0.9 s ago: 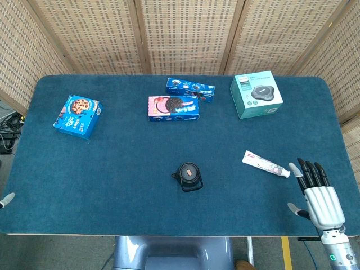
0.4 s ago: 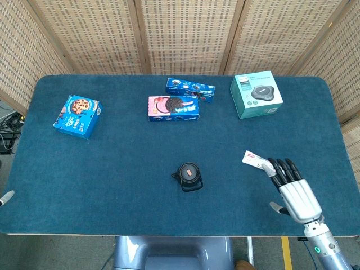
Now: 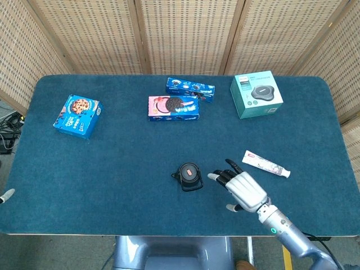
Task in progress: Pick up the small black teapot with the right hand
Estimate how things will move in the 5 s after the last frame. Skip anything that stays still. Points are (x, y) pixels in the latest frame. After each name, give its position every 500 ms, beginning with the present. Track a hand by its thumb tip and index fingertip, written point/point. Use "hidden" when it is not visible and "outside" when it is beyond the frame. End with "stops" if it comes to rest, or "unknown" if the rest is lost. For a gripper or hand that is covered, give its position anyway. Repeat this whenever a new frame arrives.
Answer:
small black teapot: (188, 175) (188, 175) (188, 175) (188, 176) (187, 175) (185, 175) (183, 178) (180, 188) (185, 186) (183, 179) (187, 179)
right robot hand: (227, 206)/(209, 175) (204, 205)/(188, 181) (201, 206)/(187, 186) (200, 208)/(185, 190) (197, 206)/(184, 190) (193, 201)/(183, 187) (190, 199)/(182, 185) (182, 198)/(184, 184) (172, 192)/(189, 183) (164, 183)/(188, 178) (174, 178)/(189, 179)

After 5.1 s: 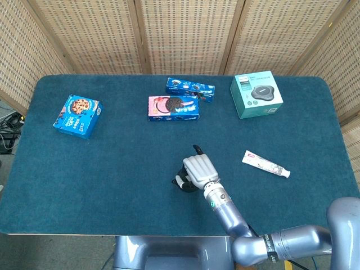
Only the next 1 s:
small black teapot: (187, 179) (197, 175) (199, 177)

